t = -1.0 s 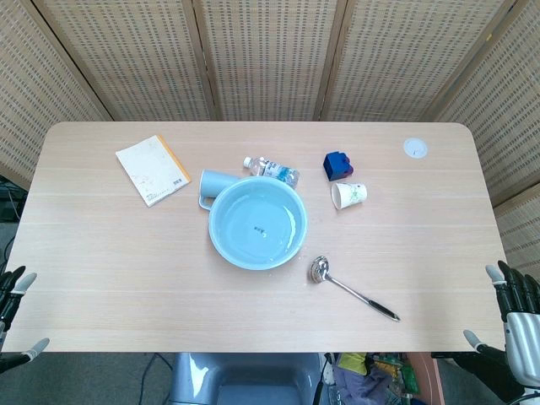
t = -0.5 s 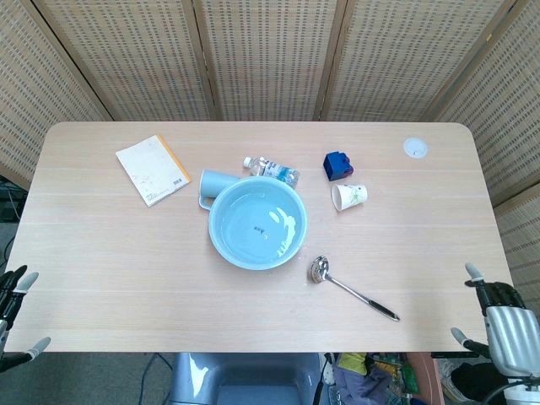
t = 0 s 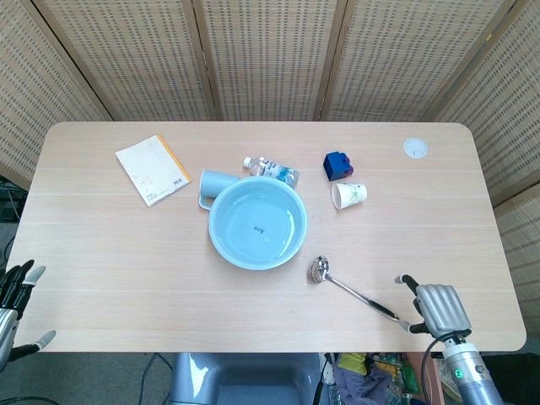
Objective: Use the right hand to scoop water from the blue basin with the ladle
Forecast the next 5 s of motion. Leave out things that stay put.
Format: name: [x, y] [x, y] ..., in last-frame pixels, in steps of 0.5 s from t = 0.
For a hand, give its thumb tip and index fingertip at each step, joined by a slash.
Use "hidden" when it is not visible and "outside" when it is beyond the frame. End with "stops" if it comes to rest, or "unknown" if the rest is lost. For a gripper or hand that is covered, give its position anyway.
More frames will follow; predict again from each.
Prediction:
right robot hand: [402, 322]/[397, 280] [386, 319]/[381, 289] [375, 308]/[372, 291] [380, 303]/[378, 290] [386, 297]/[384, 284] [383, 294]/[382, 281] [380, 292]/[378, 280] [380, 292]/[378, 281] [381, 293]/[379, 281] [381, 291]/[379, 279] [379, 285]/[377, 273]

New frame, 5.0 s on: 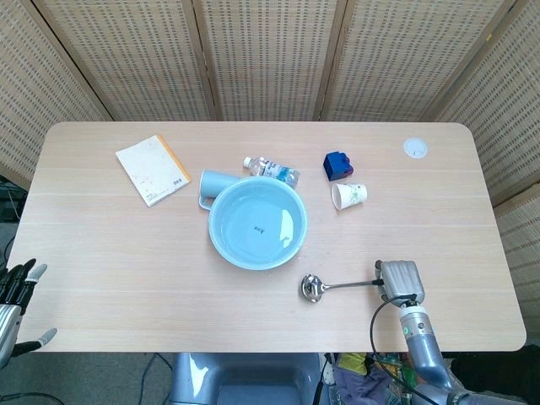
steel ladle with black handle: [352, 285] [349, 286] [347, 282] [331, 241] [310, 208] [300, 198] [291, 198] [284, 208] [282, 222] [294, 223] [290, 222]
left robot hand: [56, 330]/[46, 266] [56, 329]/[45, 265] [55, 328]/[44, 264] [54, 325]/[43, 260] [54, 321]/[42, 257] [52, 317]/[39, 253] [53, 314]/[40, 251] [53, 314]/[39, 251] [53, 314]/[40, 251] stops
right robot hand: [379, 285]/[377, 273] [380, 287]/[377, 273] [377, 273]/[373, 260] [360, 230]/[356, 219] [334, 201]/[331, 189] [319, 192]/[317, 181] [307, 188]/[301, 178] [295, 199]/[287, 192] [295, 213]/[287, 205] [310, 217]/[305, 208] [311, 215]/[309, 203]

